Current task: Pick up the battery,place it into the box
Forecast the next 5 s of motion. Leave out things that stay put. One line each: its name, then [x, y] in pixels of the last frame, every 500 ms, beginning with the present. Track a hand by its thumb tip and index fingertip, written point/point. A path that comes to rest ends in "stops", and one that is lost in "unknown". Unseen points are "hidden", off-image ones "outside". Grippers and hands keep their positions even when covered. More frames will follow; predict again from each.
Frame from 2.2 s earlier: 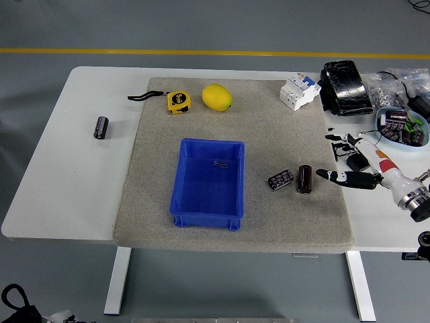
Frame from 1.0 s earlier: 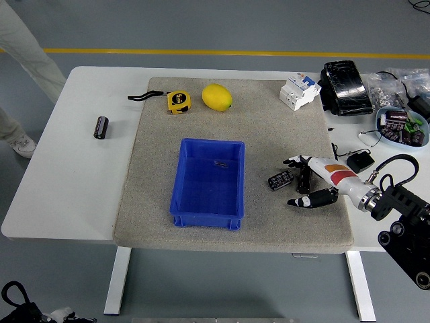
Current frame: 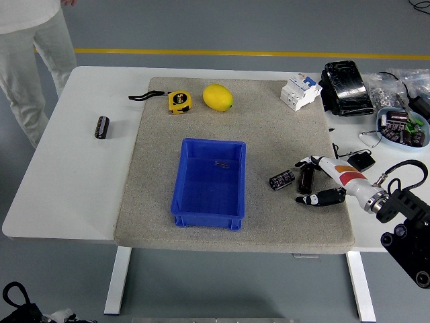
dark brown cylindrical battery: [306, 180] [308, 182] [309, 177] [289, 163] [231, 155] [226, 179] [228, 183] stops
right robot hand: [296, 199]/[295, 165] [296, 198]/[299, 175] [296, 192]/[299, 171] [277, 180]/[278, 158] [223, 176]/[219, 150] [223, 180]/[208, 128] [256, 172]/[246, 121] [268, 183]/[259, 139] [273, 195]/[263, 160] [277, 195]/[271, 171] [284, 189]/[280, 173]

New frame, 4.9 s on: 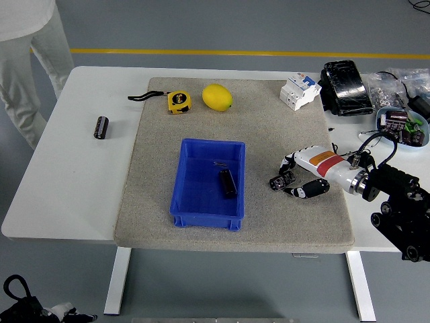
dark cylindrical battery with white print: [282, 180] [282, 181] [286, 178] [286, 175] [272, 151] [231, 152] [211, 184] [205, 185] [210, 185] [214, 187] [214, 188]
right robot hand: [284, 190]/[280, 174] [285, 188]/[279, 173] [290, 183]/[281, 170] [290, 180]/[281, 167] [277, 156]/[267, 143] [237, 155]/[224, 143] [225, 168]/[197, 134] [233, 157]/[204, 109] [288, 121]/[280, 64] [372, 105]/[385, 55] [395, 133]/[402, 126]

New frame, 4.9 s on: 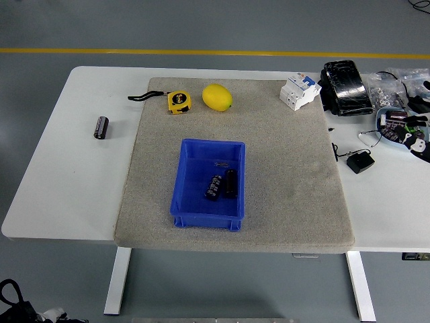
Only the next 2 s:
right robot hand: [396, 129]/[403, 120] [391, 144]/[395, 142] [377, 139]/[376, 133] [379, 137]/[372, 155] [391, 139]/[369, 156]

